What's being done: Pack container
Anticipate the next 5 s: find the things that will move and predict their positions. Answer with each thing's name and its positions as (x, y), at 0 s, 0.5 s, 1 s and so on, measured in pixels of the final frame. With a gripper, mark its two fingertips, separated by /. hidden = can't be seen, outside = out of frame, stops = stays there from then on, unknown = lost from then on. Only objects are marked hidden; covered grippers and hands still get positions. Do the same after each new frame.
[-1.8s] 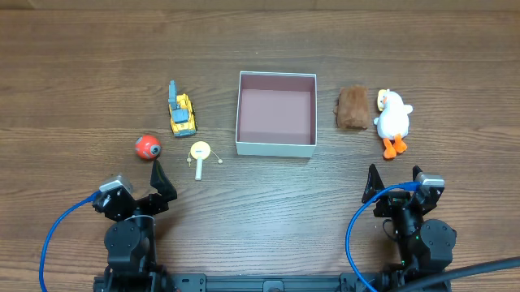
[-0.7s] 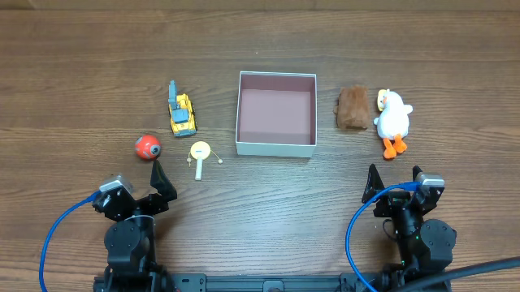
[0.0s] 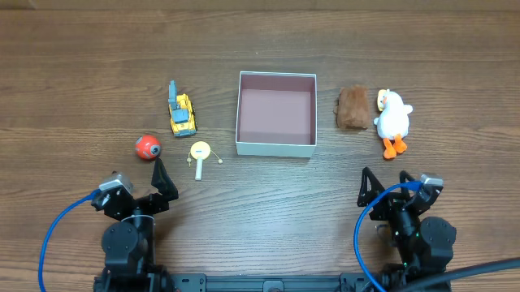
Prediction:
brown plush toy: (353, 108) (353, 108) (353, 108) (353, 108) (353, 107) (320, 76) (258, 110) stops
white plush duck: (393, 122) (393, 122) (393, 122) (393, 122) (393, 122) (393, 122) (393, 122) (393, 122) (393, 122) (391, 122) (371, 102)
robot's left gripper: (119, 173)/(158, 160) (121, 122)/(164, 110) (145, 103)/(184, 95) stops
robot's right gripper: (366, 170)/(401, 173) (369, 132)/(406, 145) (355, 78)/(390, 88) (339, 104)/(372, 112) (357, 107)/(358, 108) (320, 79)/(322, 79) (261, 109)/(264, 110) (243, 105)/(277, 105) (388, 67)/(429, 83) (380, 113)/(409, 124) (388, 128)/(390, 129)

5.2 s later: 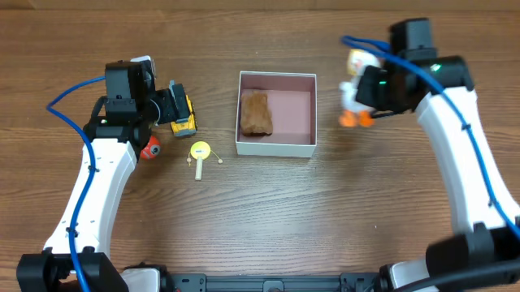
white plush duck: (359, 88) (306, 105) (297, 112) stops
yellow toy excavator: (181, 111) (181, 111) (181, 111) (181, 111) (181, 111) (181, 111) (185, 116) (183, 93) (261, 83) (275, 121) (285, 133)
robot's left gripper: (145, 104)/(184, 96) (145, 104)/(184, 96) (145, 104)/(184, 96) (146, 103)/(184, 95) (152, 81)/(190, 74) (167, 101)/(196, 90) (175, 120)/(195, 113) (172, 96)/(189, 91) (255, 74)/(273, 84) (272, 112)/(279, 127) (283, 126)/(285, 142)
robot's right gripper: (361, 94)/(362, 95) (296, 109)/(298, 110) (290, 107)/(316, 112) (338, 63)/(379, 76) (383, 74)/(420, 98) (382, 77)/(418, 101) stops

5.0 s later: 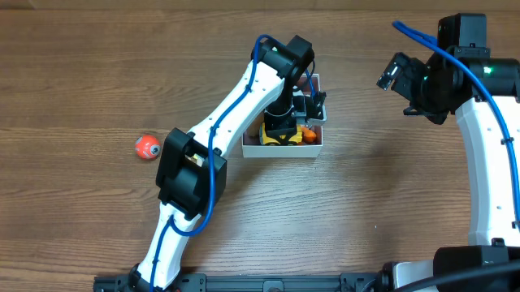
red and grey ball: (148, 147) (148, 147) (148, 147) (148, 147) (148, 147) (148, 147) (179, 110) hidden (255, 137) stops
robot's left gripper: (283, 126)/(285, 142) (282, 106)/(293, 139) (241, 69)/(263, 98) (141, 135)/(167, 133) (126, 151)/(159, 146) (134, 150)/(163, 144) (157, 128)/(164, 127) (278, 100)/(287, 108) (255, 121)/(274, 137) (259, 122)/(259, 123) (256, 130)/(256, 130)

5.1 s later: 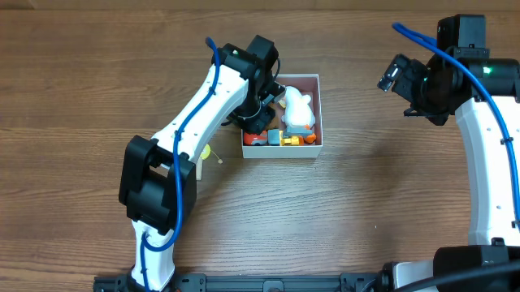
yellow rattle drum: (200, 158) (200, 158) (200, 158) (200, 158) (200, 158) (200, 158) (198, 158) (233, 127) (278, 82) hidden (280, 112)
robot's left gripper: (255, 132)/(256, 133) (249, 128)/(260, 134) (193, 108)/(212, 111) (158, 118)/(185, 117) (181, 158)/(202, 156) (191, 162)/(207, 163) (195, 171)/(200, 171) (199, 120)/(203, 121) (281, 111)/(284, 111) (261, 110)/(300, 114) (101, 57)/(164, 47)
robot's right gripper: (383, 81)/(420, 105) (383, 81)/(421, 105) (383, 83)/(420, 107) (383, 82)/(420, 106) (418, 82)/(454, 110) (465, 95)/(494, 131) (465, 95)/(494, 131) (464, 96)/(493, 132) (462, 100)/(492, 135) (457, 96)/(486, 131) (422, 76)/(462, 92)

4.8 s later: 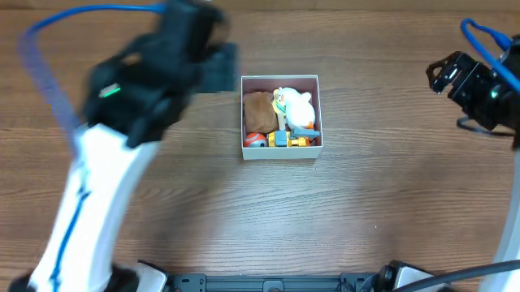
robot's left gripper: (168, 58)/(224, 58) (86, 59)/(150, 47) (88, 59)/(152, 47) (88, 59)/(152, 47) (91, 59)/(154, 48) (91, 59)/(154, 48) (91, 59)/(154, 48) (89, 72)/(146, 57) (119, 162)/(161, 148) (115, 175)/(154, 160) (117, 175)/(155, 160)
robot's right gripper: (428, 69)/(463, 93) (422, 85)/(465, 98) (420, 77)/(462, 91) (402, 137)/(451, 133) (365, 177)/(404, 171) (360, 181)/(397, 177) stops

